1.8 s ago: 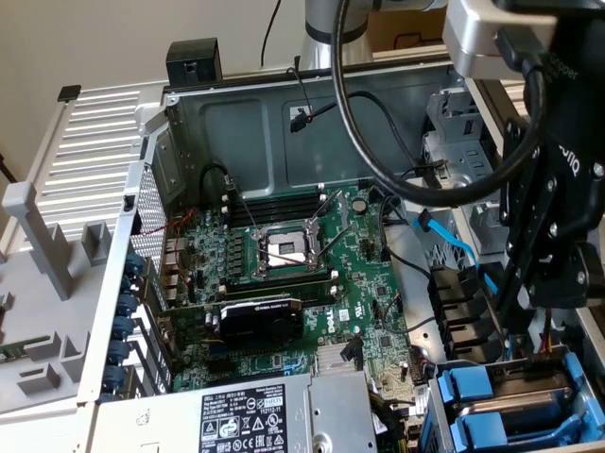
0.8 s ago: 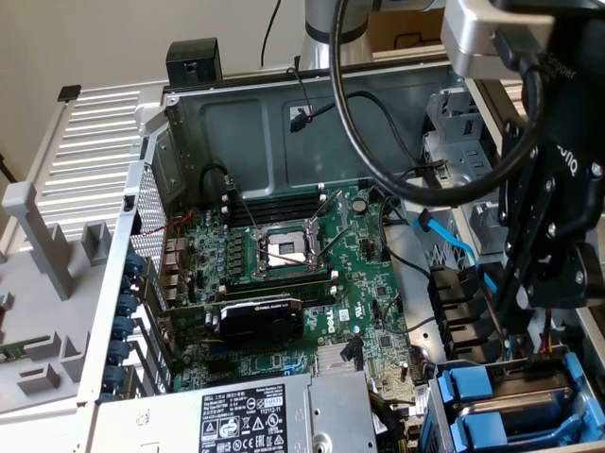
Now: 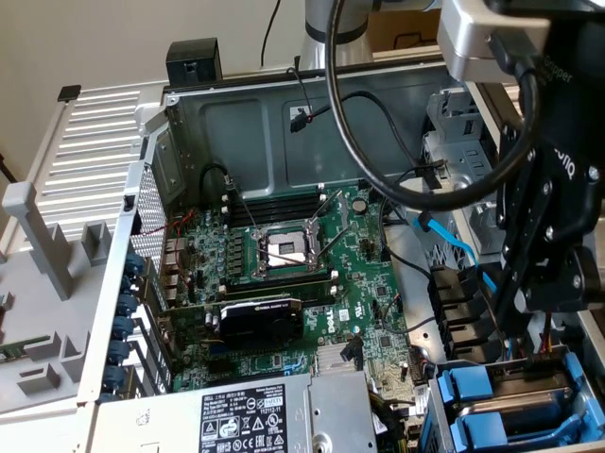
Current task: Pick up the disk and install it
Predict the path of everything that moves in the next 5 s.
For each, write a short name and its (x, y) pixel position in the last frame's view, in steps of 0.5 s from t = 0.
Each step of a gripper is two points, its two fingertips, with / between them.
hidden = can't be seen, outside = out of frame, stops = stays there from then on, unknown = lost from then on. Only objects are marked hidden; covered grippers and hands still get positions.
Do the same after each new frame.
black robot gripper: (510, 336)/(503, 326) (510, 341)/(503, 330) (511, 346)/(504, 336) (513, 354)/(506, 343) (514, 361)/(508, 350) (515, 364)/(509, 353) (514, 363)/(508, 352) (516, 360)/(509, 349) (517, 361)/(510, 350) (518, 364)/(511, 353) (517, 367)/(510, 357)

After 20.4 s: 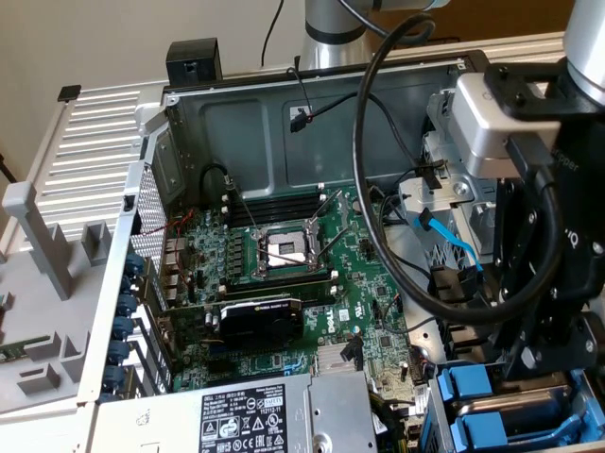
black robot gripper: (514, 381)/(501, 349) (518, 381)/(501, 341) (524, 372)/(505, 328) (531, 356)/(510, 312) (536, 341)/(513, 298) (539, 332)/(515, 290) (541, 327)/(518, 285) (543, 325)/(520, 283) (542, 323)/(520, 280) (541, 320)/(518, 278) (540, 317)/(517, 276)

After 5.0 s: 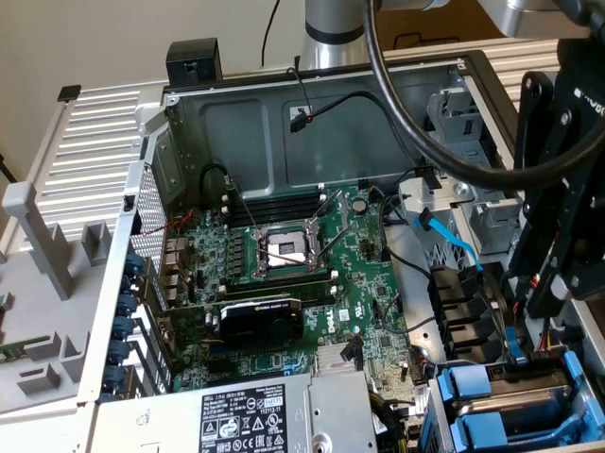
black robot gripper: (540, 317)/(517, 276) (531, 299)/(515, 261) (529, 287)/(516, 260) (529, 279)/(520, 263) (528, 275)/(522, 264) (528, 275)/(522, 265) (528, 276)/(522, 266) (528, 279)/(522, 269) (529, 281)/(523, 272) (529, 284)/(523, 275) (529, 287)/(524, 278)

